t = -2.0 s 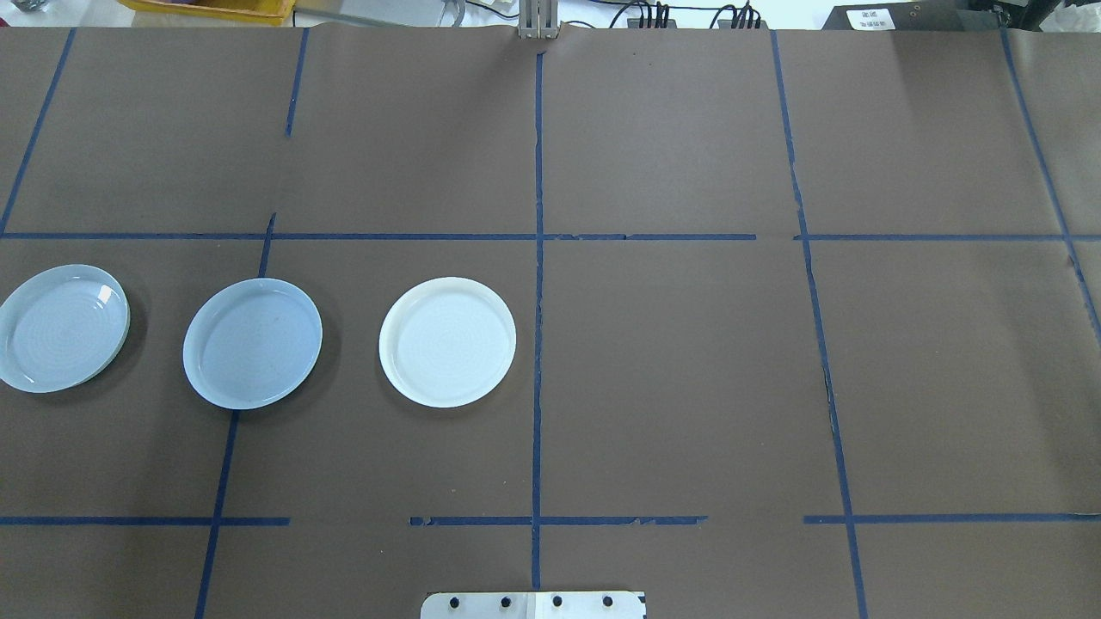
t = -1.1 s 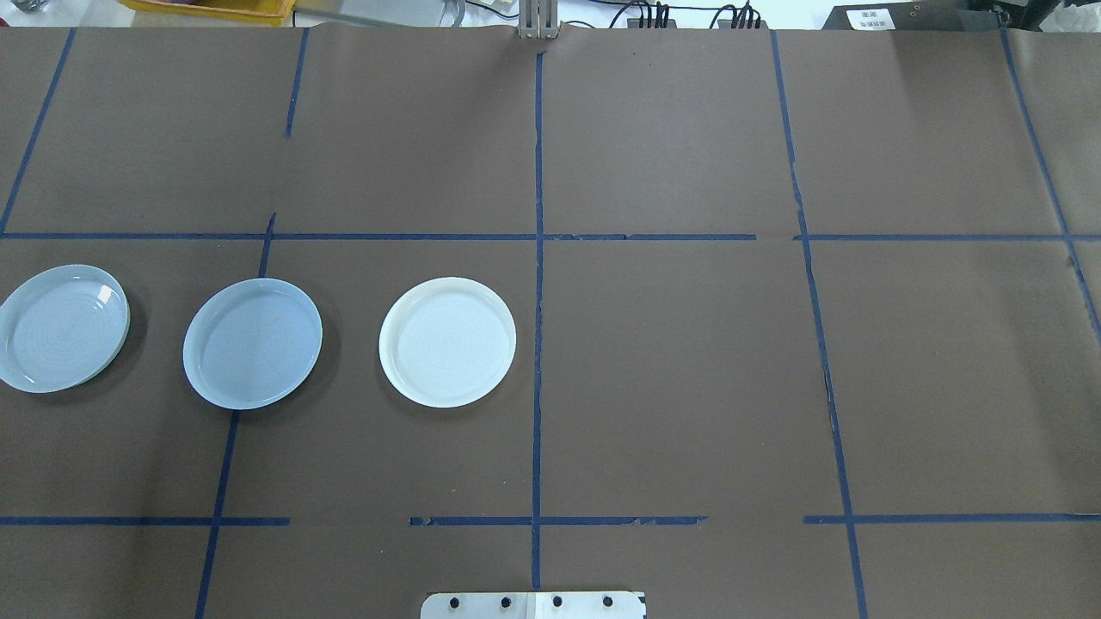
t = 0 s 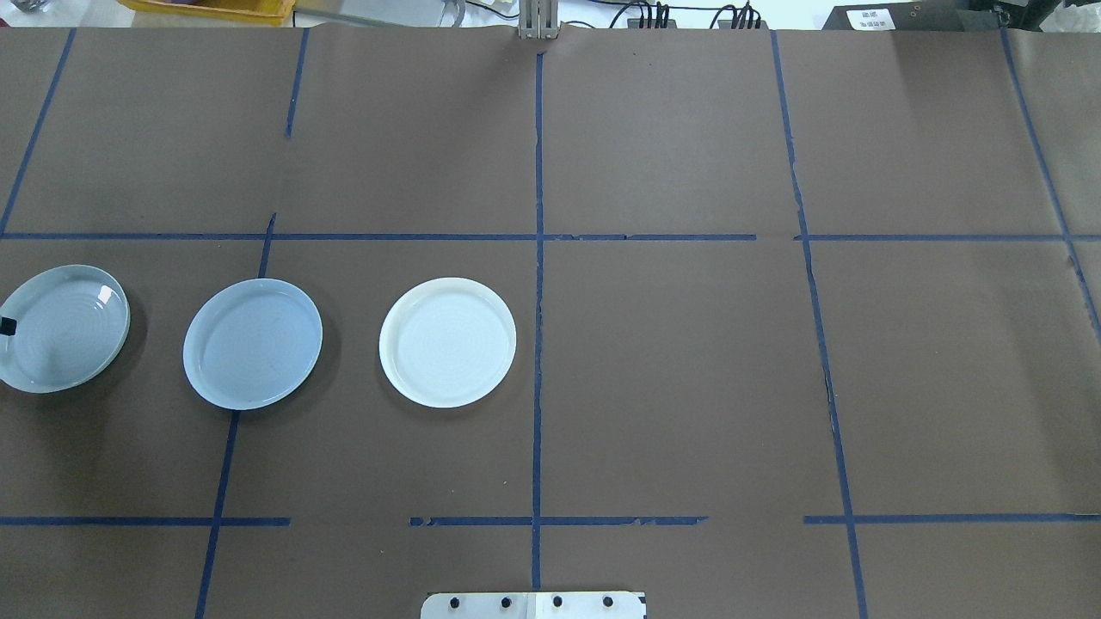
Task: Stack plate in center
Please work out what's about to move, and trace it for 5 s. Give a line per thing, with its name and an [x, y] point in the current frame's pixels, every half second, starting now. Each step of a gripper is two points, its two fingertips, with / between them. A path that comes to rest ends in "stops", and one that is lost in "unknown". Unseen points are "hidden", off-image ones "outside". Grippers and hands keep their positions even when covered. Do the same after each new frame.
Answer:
light blue plate: [62, 328] [65, 328] [72, 338] [76, 309] [139, 279] [211, 315] [255, 342] stops
gripper: [16, 327]/[3, 337] [17, 332]/[7, 340] [18, 342]/[11, 348] [18, 318]/[12, 323] [81, 300]/[75, 305] [153, 336]/[148, 341] [197, 340]/[176, 353] [256, 308]/[203, 342] [363, 306]/[308, 346] [408, 348]/[363, 382] [410, 366]/[388, 384]

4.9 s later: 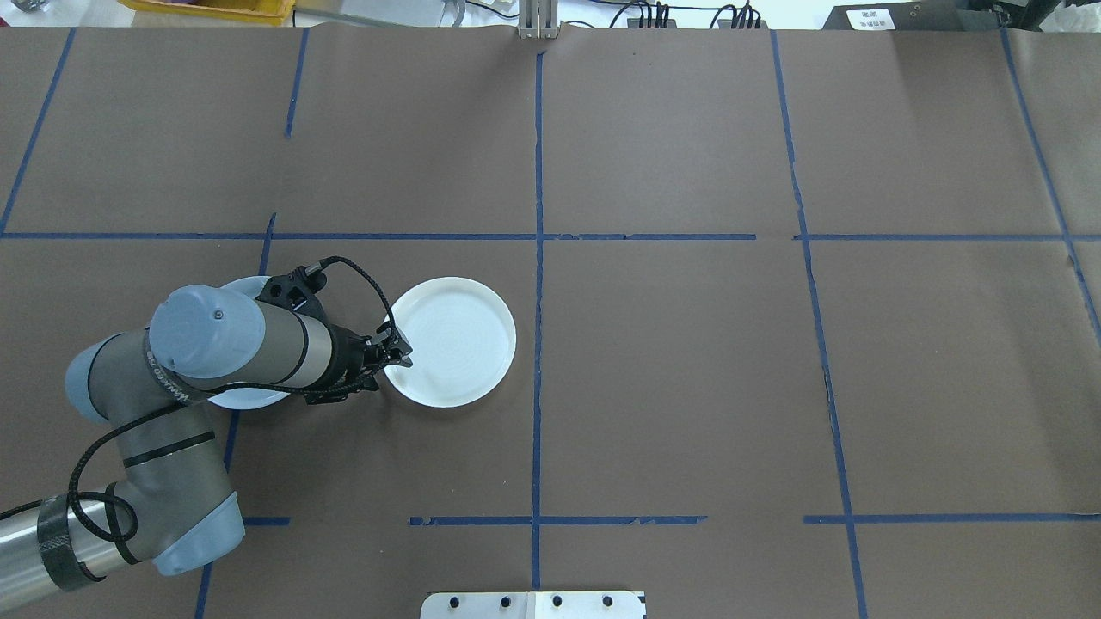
white plate: [447, 342] [454, 353] [455, 348] [394, 317] [269, 314] [245, 326] [251, 342] stops
gripper: [411, 361]/[385, 382] [408, 379]/[395, 390] [401, 379]/[396, 384] [333, 342]/[328, 347] [207, 326]/[202, 331] [185, 336]/[180, 342] [185, 335]/[157, 347] [116, 300]/[63, 318] outside outside outside

